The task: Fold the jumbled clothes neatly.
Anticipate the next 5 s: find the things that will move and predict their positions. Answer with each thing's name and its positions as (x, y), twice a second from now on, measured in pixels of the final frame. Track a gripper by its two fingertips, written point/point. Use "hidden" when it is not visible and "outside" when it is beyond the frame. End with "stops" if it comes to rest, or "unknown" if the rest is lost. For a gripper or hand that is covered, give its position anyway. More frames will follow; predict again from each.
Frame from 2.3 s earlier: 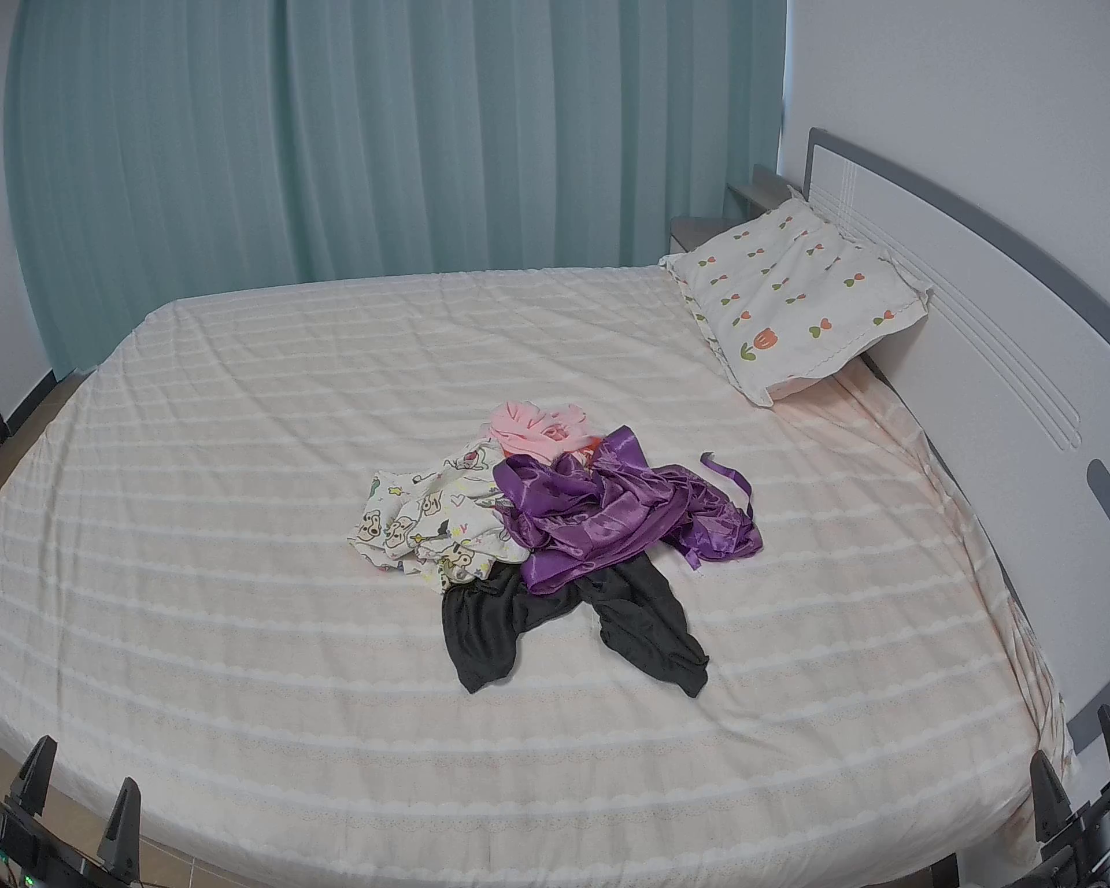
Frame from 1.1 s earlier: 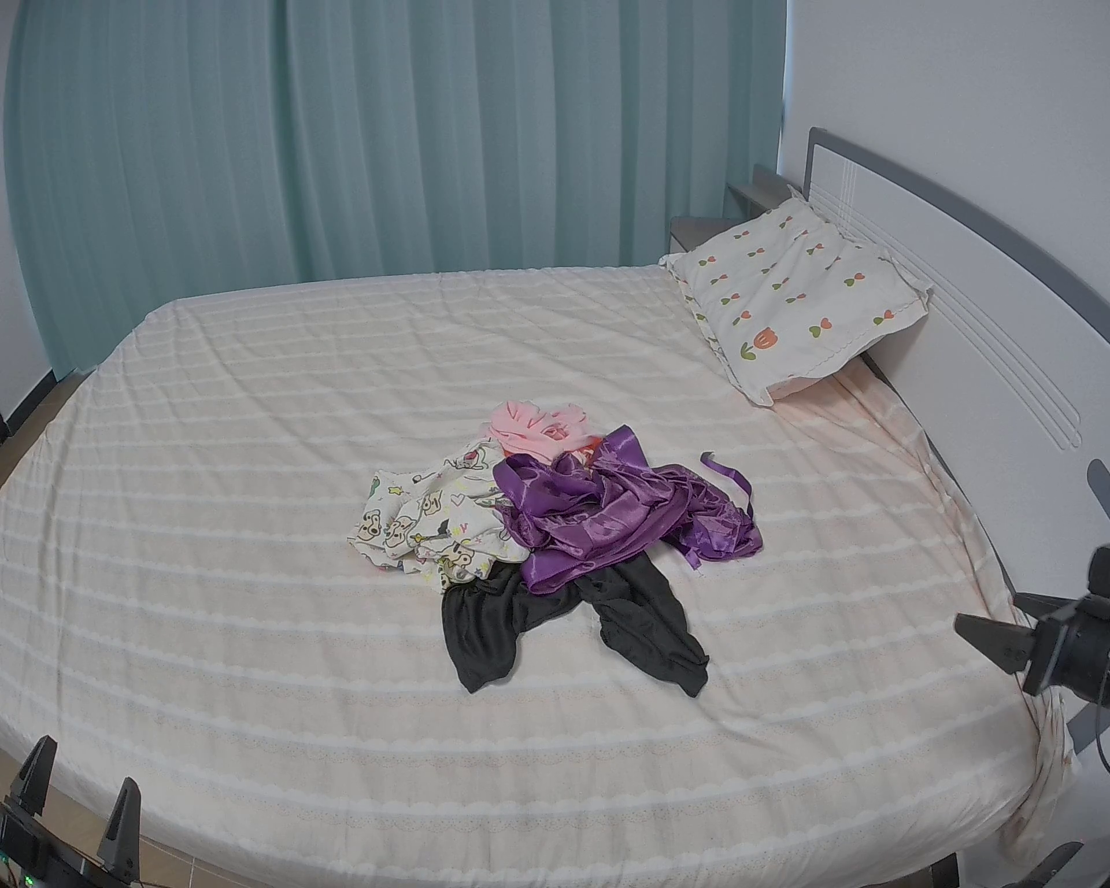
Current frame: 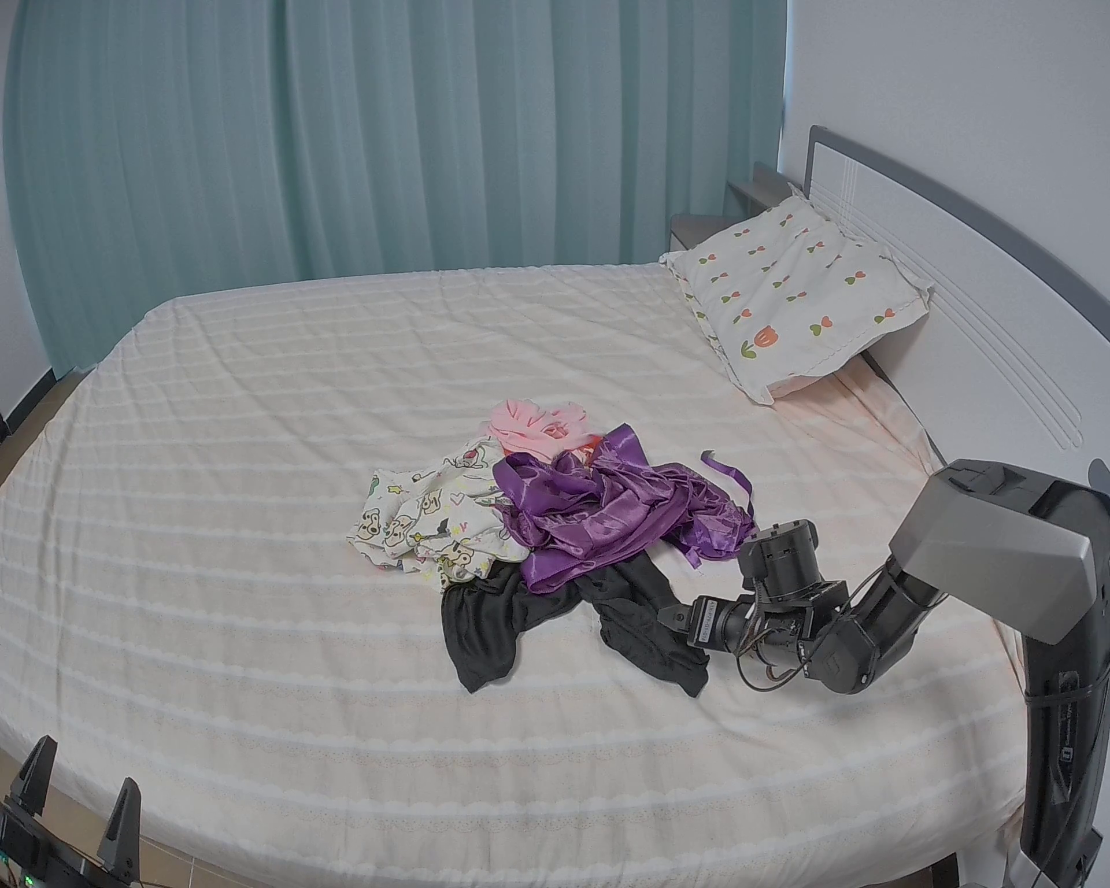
robot's left gripper: (52, 739)/(129, 780) (52, 739)/(129, 780) (51, 739)/(130, 780) (52, 733)/(133, 784) (86, 694)/(165, 766) (211, 710)/(285, 759) (313, 698)/(394, 699) (395, 663)/(473, 647) (442, 654)/(516, 638) (480, 647)/(489, 644) (460, 554)/(465, 550)
robot's right gripper: (664, 612)/(732, 626) (626, 632)/(696, 642) (661, 644)/(666, 644) (669, 660)/(673, 662) (669, 651)/(673, 654) (672, 646)/(676, 648) (673, 644)/(677, 646) (672, 648)/(676, 650) (670, 651)/(673, 653) (668, 647)/(672, 649) (675, 557)/(678, 560)

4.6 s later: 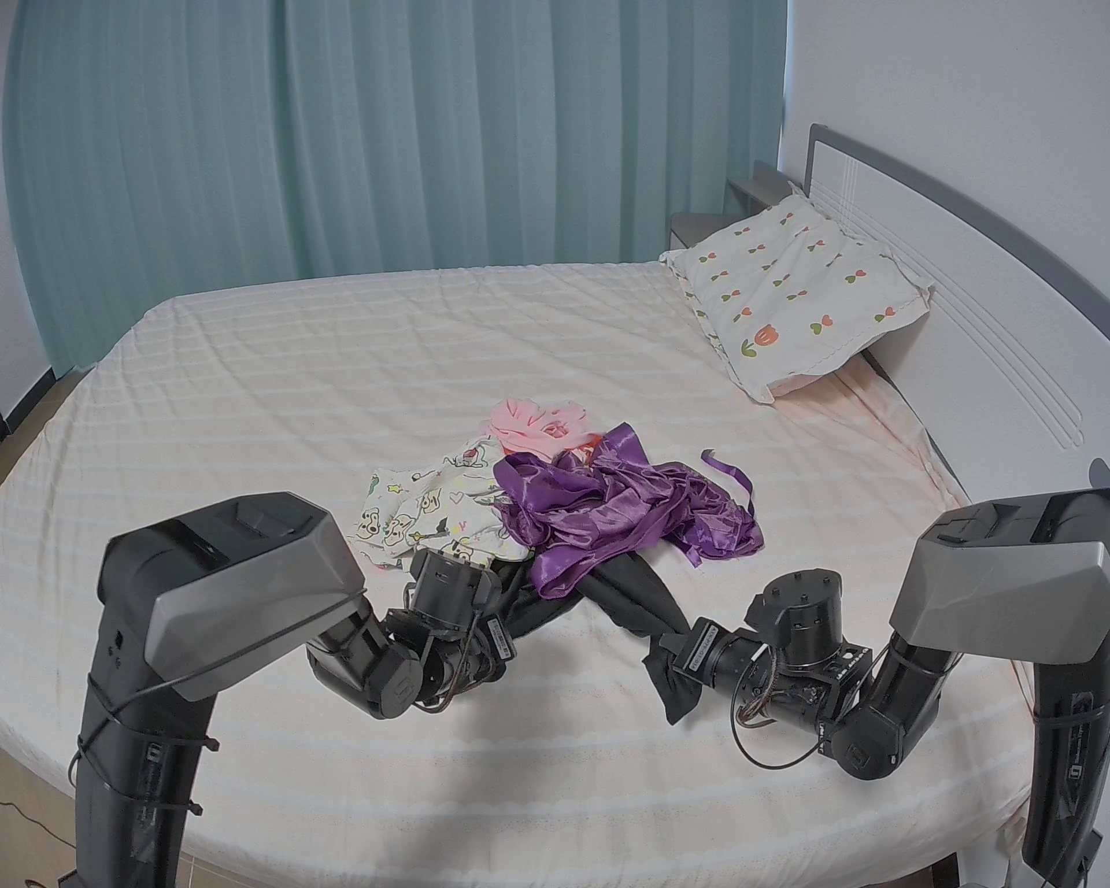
black T-shirt: (569, 605) (574, 578) (606, 564) (598, 593) (591, 621) (588, 637) (594, 633) (600, 630) stops
purple satin garment: (617, 510) (619, 503) (625, 503) (626, 502) (627, 502) (649, 499) (701, 495) (754, 490) (805, 486) (854, 483) (903, 480)
robot's left gripper: (479, 640)/(484, 639) (448, 513)/(453, 509) (359, 412)/(364, 406) (366, 512)/(370, 507) (373, 558)/(377, 553) (367, 556)/(371, 551) (358, 548)/(362, 543) (356, 546)/(360, 540) stops
robot's right gripper: (666, 636)/(670, 638) (685, 508)/(688, 511) (713, 407)/(715, 410) (674, 522)/(677, 524) (682, 545)/(685, 547) (682, 542)/(685, 544) (684, 531)/(687, 533) stops

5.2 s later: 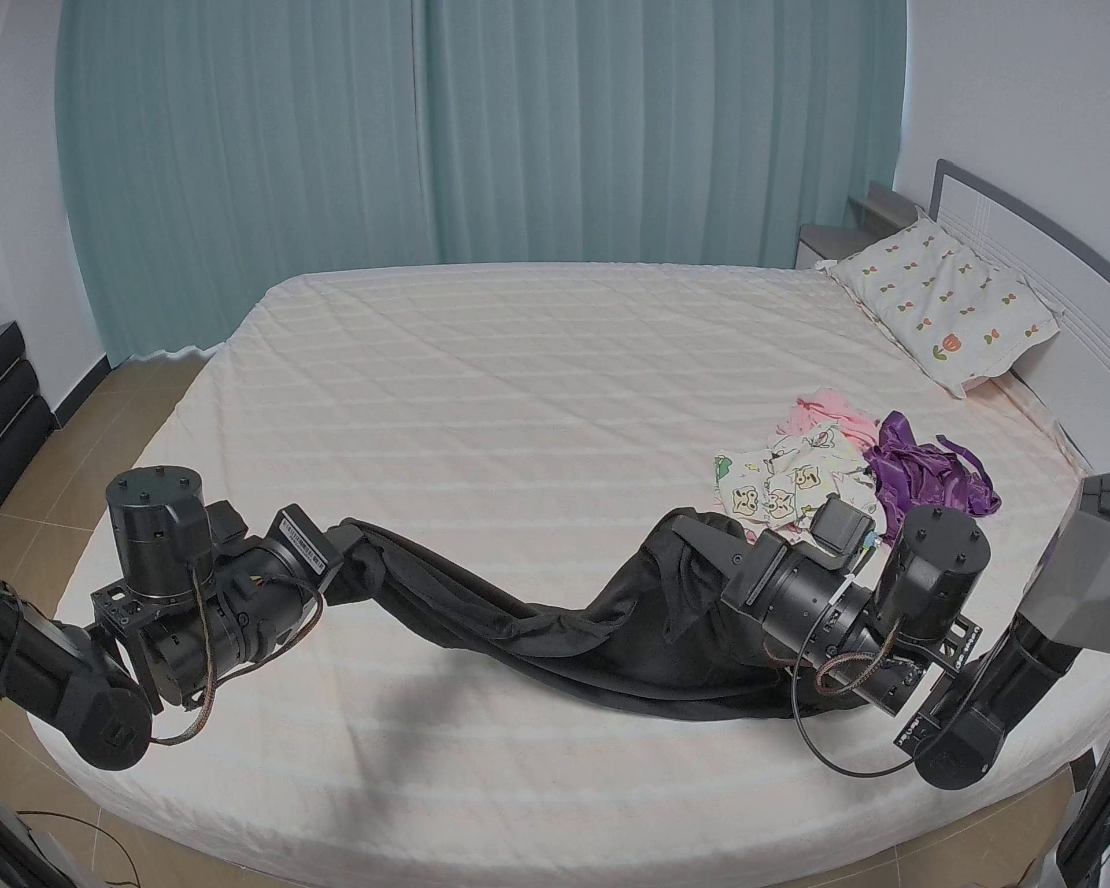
black T-shirt: (602, 628) (620, 627) (616, 619) (629, 603) (642, 581) (624, 586) (614, 597) (616, 631) (617, 667) (617, 682) (617, 683)
purple satin garment: (923, 479) (949, 474) (949, 460) (936, 446) (930, 441) (930, 441) (938, 447) (958, 477) (968, 491) stops
robot's left gripper: (352, 539)/(356, 533) (375, 559)/(379, 554) (412, 601)/(417, 597) (396, 601)/(401, 596) (344, 431)/(348, 423) (387, 452)/(392, 445) (427, 430)/(431, 423) (442, 466)/(446, 461) (433, 527)/(459, 492) (390, 548)/(432, 488) (384, 583)/(421, 516)
robot's right gripper: (682, 521)/(685, 523) (696, 510)/(699, 512) (750, 545)/(753, 547) (864, 519)/(864, 521) (965, 301)/(963, 307) (866, 309)/(868, 313) (800, 348)/(802, 351) (774, 382)/(776, 385) (741, 424)/(773, 456) (756, 461)/(802, 500) (785, 453)/(817, 506)

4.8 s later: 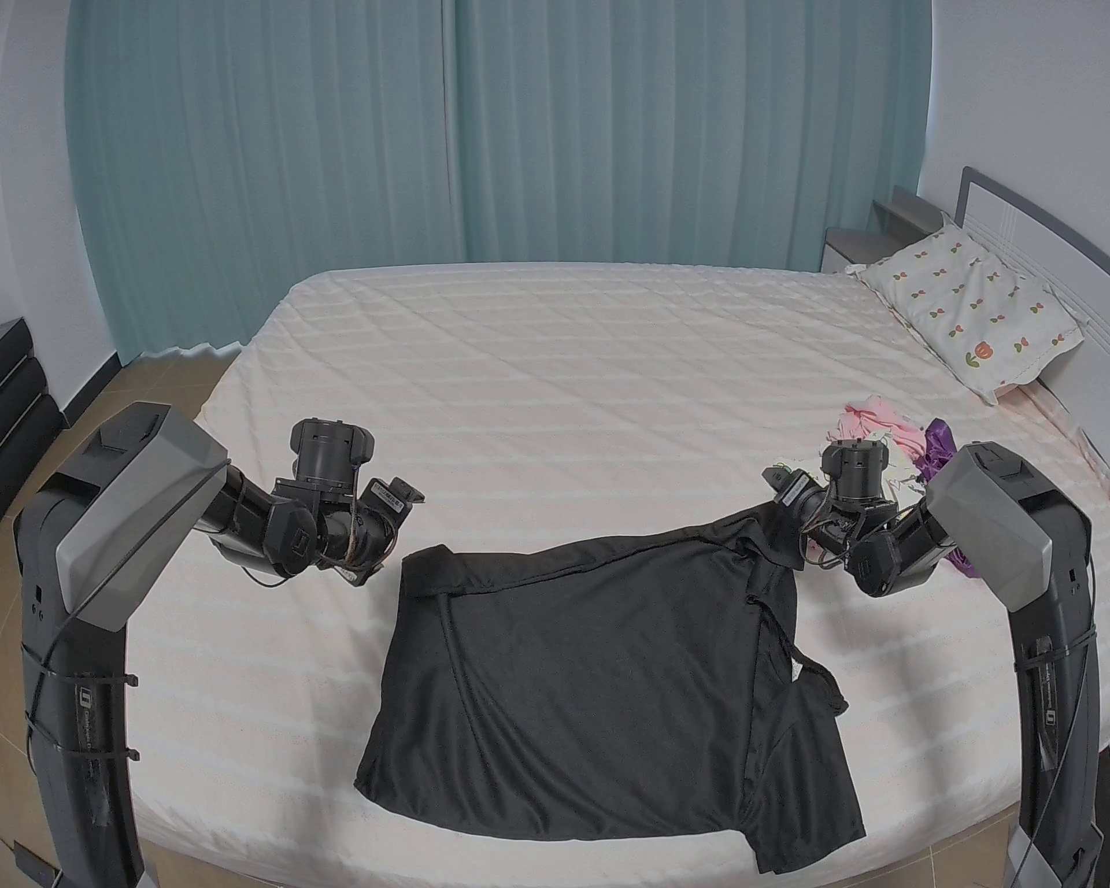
black T-shirt: (617, 683) (617, 683) (617, 683) (618, 683) (620, 681) (624, 679) (626, 678) (626, 674) (627, 629) (624, 602) (623, 595)
purple satin garment: (969, 493) (969, 493) (969, 493) (969, 493) (969, 493) (969, 493) (969, 493) (968, 490) (951, 464) (940, 450) (937, 446)
robot's left gripper: (381, 563)/(421, 501) (381, 617)/(416, 544) (390, 652)/(420, 574) (393, 661)/(423, 583) (393, 664)/(423, 586) (392, 666)/(423, 588) (392, 666)/(422, 589) (391, 670)/(421, 592) (397, 697)/(440, 628) (361, 712)/(422, 666) (372, 698)/(421, 672)
robot's right gripper: (771, 471)/(813, 514) (780, 507)/(821, 554) (734, 594)/(798, 613) (788, 605)/(792, 606) (835, 595)/(838, 596) (861, 563)/(864, 564) (844, 548)/(895, 575) (860, 565)/(908, 596) (836, 624)/(890, 649) (808, 675)/(867, 695) (789, 685)/(847, 708)

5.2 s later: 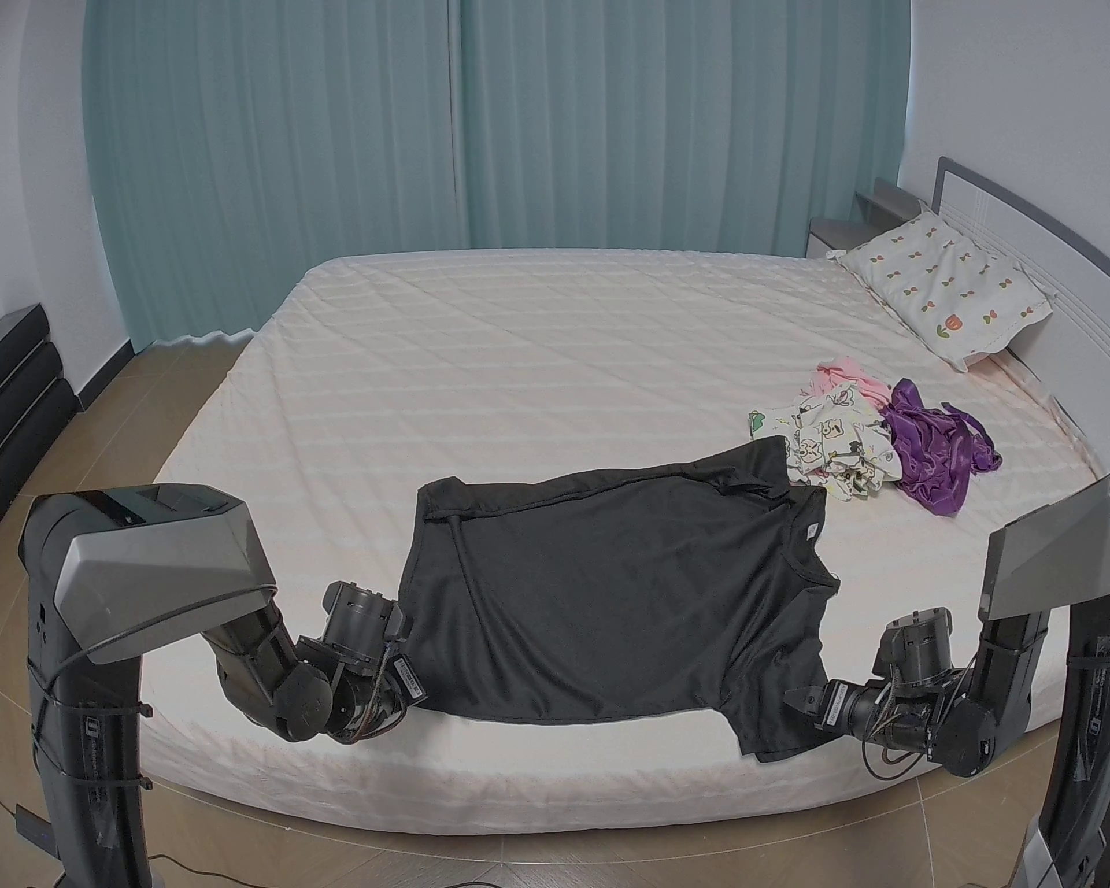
black T-shirt: (623, 595) (623, 595) (624, 597) (627, 598) (628, 598) (627, 599) (623, 604) (620, 608) (619, 609) (619, 618) (617, 642)
purple satin garment: (937, 446) (937, 446) (937, 446) (937, 446) (937, 446) (937, 446) (937, 446) (937, 446) (937, 446) (940, 451) (950, 465)
robot's left gripper: (391, 696)/(397, 693) (376, 713)/(381, 711) (374, 721)/(377, 719) (390, 704)/(397, 701) (374, 698)/(440, 660) (402, 681)/(408, 678) (383, 708)/(388, 706) (377, 726)/(382, 725) (342, 734)/(416, 708) (353, 689)/(416, 641) (356, 680)/(417, 628)
robot's right gripper: (790, 694)/(851, 710) (783, 707)/(849, 705) (819, 724)/(823, 724) (836, 737)/(842, 736) (799, 741)/(866, 733) (791, 733)/(858, 725) (816, 743)/(839, 740) (837, 758)/(840, 757) (800, 741)/(866, 737) (769, 682)/(822, 709) (761, 679)/(815, 706)

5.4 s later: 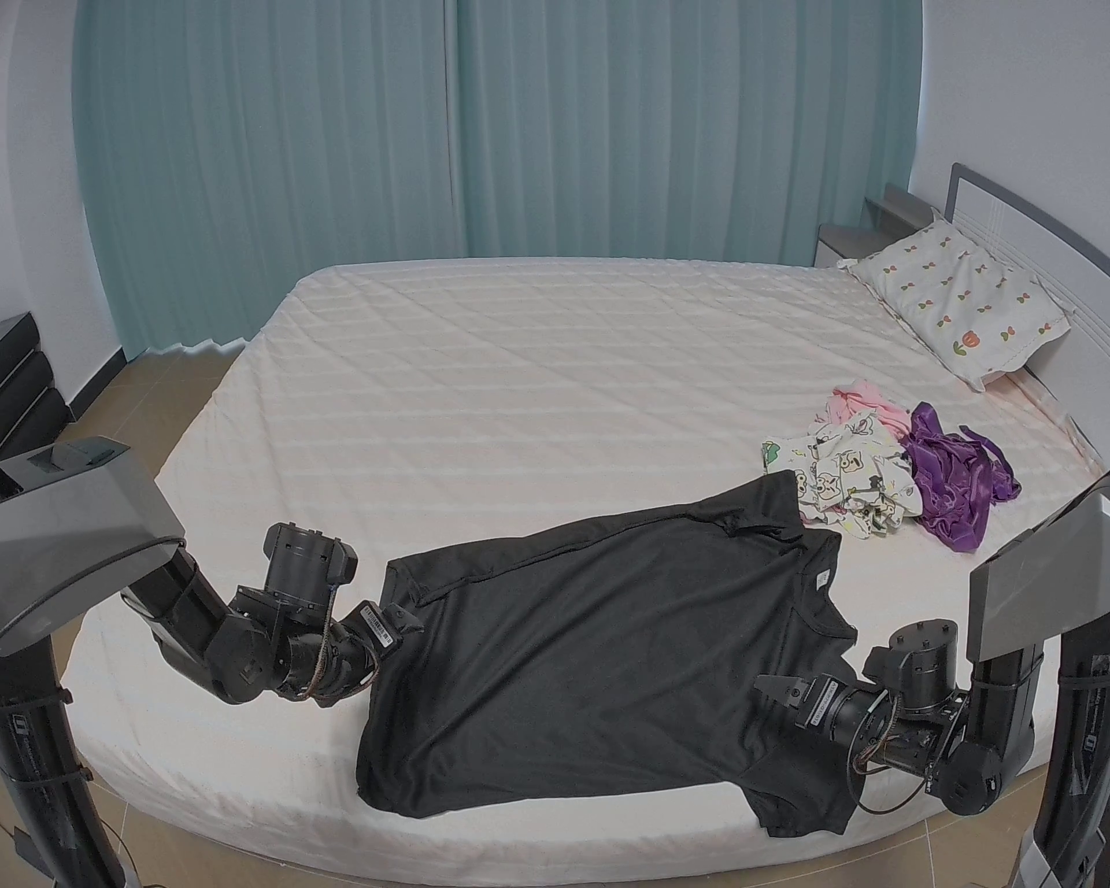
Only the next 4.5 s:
black T-shirt: (616, 661) (616, 677) (612, 693) (598, 701) (578, 698) (574, 697) (574, 697) (565, 692) stops
purple satin garment: (957, 475) (963, 484) (966, 493) (962, 498) (950, 497) stops
robot's left gripper: (357, 680)/(417, 628) (359, 674)/(415, 618) (361, 676)/(418, 620) (363, 677)/(420, 621) (367, 664)/(421, 607) (362, 636)/(417, 586) (377, 608)/(384, 602) (345, 555)/(348, 551) (339, 528)/(350, 516) (321, 548)/(355, 492)
robot's right gripper: (761, 679)/(815, 706) (762, 679)/(815, 706) (762, 678)/(815, 705) (763, 676)/(816, 704) (764, 675)/(817, 703) (765, 673)/(818, 702) (767, 672)/(820, 701) (767, 673)/(820, 702) (767, 672)/(819, 701) (767, 602)/(812, 642)

